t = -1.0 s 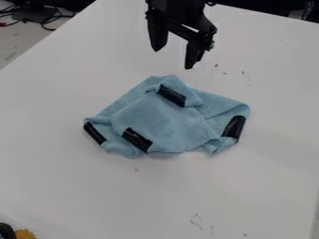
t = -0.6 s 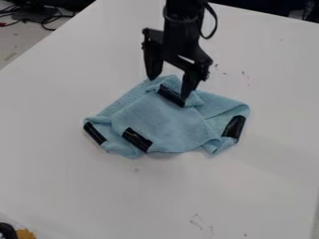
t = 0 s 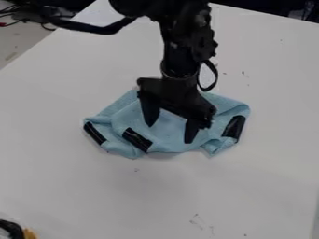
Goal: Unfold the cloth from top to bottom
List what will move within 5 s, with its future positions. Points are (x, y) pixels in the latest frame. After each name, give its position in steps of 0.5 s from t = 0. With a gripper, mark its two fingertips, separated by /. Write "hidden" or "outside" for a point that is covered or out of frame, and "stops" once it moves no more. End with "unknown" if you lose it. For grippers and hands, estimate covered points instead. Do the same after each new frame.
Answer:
blue cloth with black tape: (167, 120) (167, 120) (167, 120) (167, 121) (167, 121) (167, 120) (167, 120) (167, 119) (167, 117) (170, 119) (181, 139)
black robot gripper: (150, 126)/(187, 143) (160, 138)/(194, 151) (164, 150)/(185, 158) (168, 153)/(181, 158) (173, 151)/(180, 154) (170, 149)/(189, 157) (167, 147)/(195, 159) (169, 138)/(190, 147) (174, 123)/(187, 129) (185, 118)/(192, 122) (224, 151)/(232, 153)

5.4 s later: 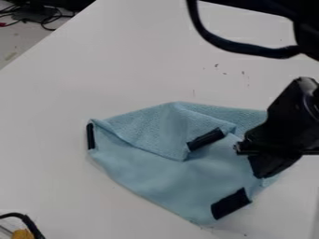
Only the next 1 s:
blue cloth with black tape: (190, 154) (194, 160) (194, 162)
black robot gripper: (256, 177)/(264, 178) (245, 196)/(263, 196) (226, 171)/(275, 172)

